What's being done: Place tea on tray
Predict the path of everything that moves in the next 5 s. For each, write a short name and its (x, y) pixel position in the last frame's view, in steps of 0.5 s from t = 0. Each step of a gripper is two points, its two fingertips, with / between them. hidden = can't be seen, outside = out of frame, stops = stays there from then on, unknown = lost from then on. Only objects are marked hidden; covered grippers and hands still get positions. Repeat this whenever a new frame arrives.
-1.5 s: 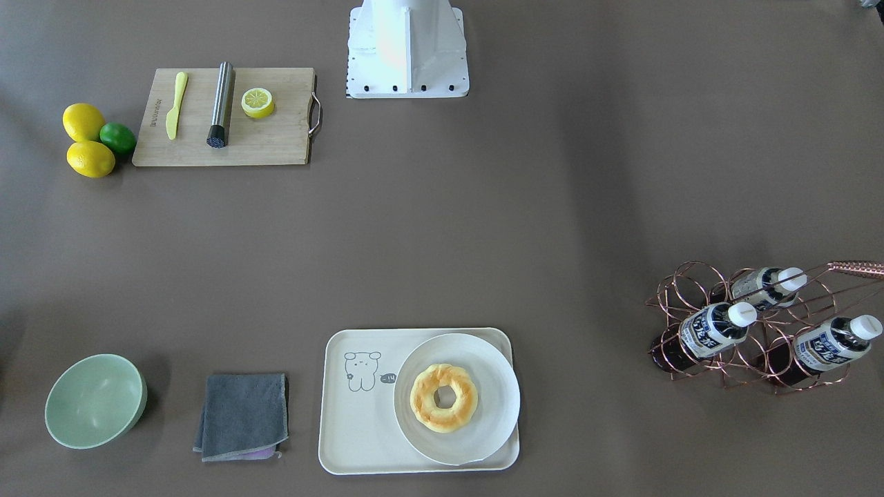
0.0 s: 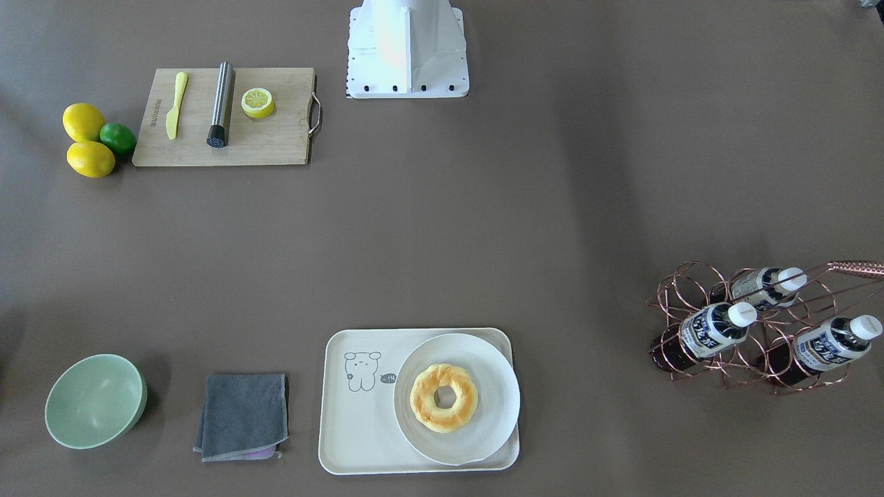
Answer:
robot's left gripper: outside outside outside outside outside/(874, 153) (858, 223)/(795, 210) (837, 259)/(776, 245) (826, 272)/(767, 261) (820, 286)/(767, 275) (815, 288)/(768, 280) (806, 288)/(774, 282)

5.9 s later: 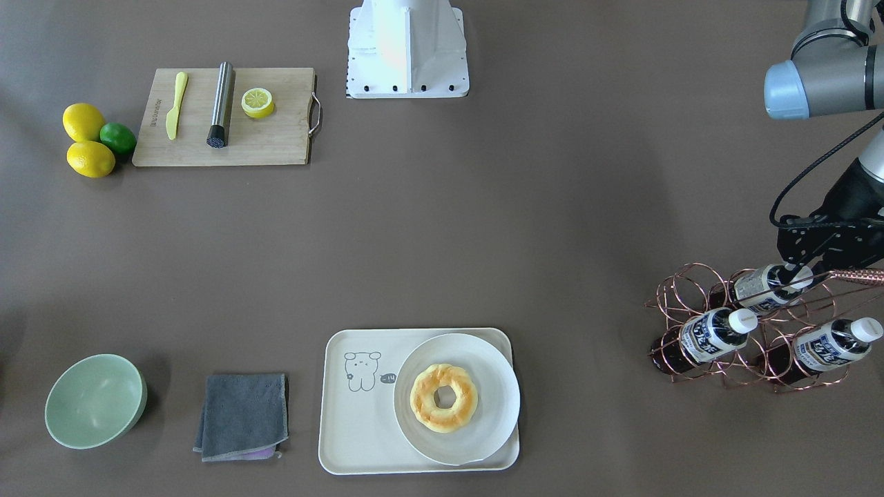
tea bottle with white cap: (757, 290) (774, 261) (792, 224) (718, 191) (579, 162) (479, 156) (433, 160) (416, 162) stops
robot's left gripper: (805, 285)/(782, 280) (834, 270)/(809, 265) (871, 211)/(843, 207) (811, 137)/(785, 133) (618, 127)/(594, 124) (492, 125)/(470, 125) (438, 135)/(418, 134) (427, 136)/(408, 135) stops

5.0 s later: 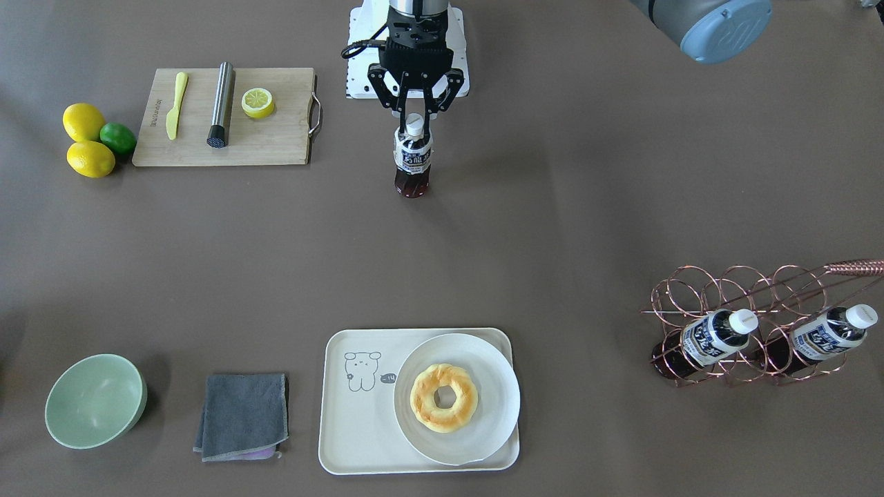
robot's left gripper: (425, 132)/(405, 131) (432, 131)/(399, 129) (445, 122)/(397, 119) (529, 132)/(477, 130) (674, 149)/(614, 142) (798, 172)/(734, 160) (855, 198)/(795, 183) (877, 182)/(818, 166) (879, 170)/(823, 153) stops
robot's right gripper: outside outside outside outside (70, 143)/(13, 158) (236, 130)/(182, 143) (370, 86)/(314, 94) (426, 94)/(372, 98) (431, 115)/(383, 117) (426, 122)/(386, 124) (421, 124)/(394, 126)

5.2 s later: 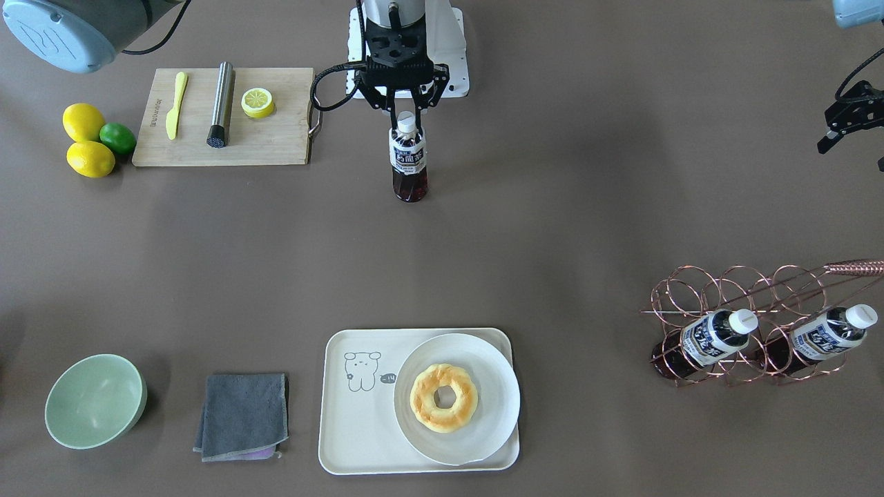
tea bottle with white cap: (409, 160) (404, 168) (396, 180) (380, 247) (374, 335) (363, 357) (351, 378) stops
robot's left gripper: (880, 166)/(823, 149) (881, 164)/(825, 147) outside/(846, 135) outside/(858, 127) outside/(865, 125) outside/(867, 126) outside/(870, 124) outside/(870, 116) stops
robot's right gripper: (420, 125)/(395, 126) (419, 124)/(399, 125) (403, 139)/(382, 141) (377, 200)/(352, 202) (384, 304)/(357, 307) (360, 361)/(333, 364) (356, 366)/(330, 370) (354, 366)/(328, 370) (356, 364)/(331, 367) (361, 361)/(331, 365) (380, 353)/(319, 361)

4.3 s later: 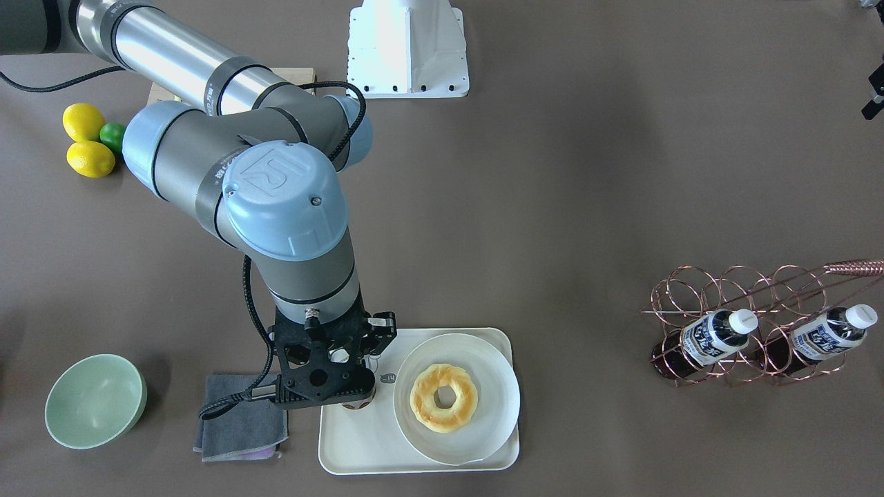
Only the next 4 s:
robot's left gripper: outside/(870, 115) outside/(870, 116) outside/(870, 116) outside/(868, 117) outside/(866, 116) outside/(878, 109) outside outside outside
robot's right gripper: (357, 363)/(332, 366) (368, 358)/(329, 363) (370, 337)/(297, 347) (217, 260)/(144, 271) outside outside outside outside outside

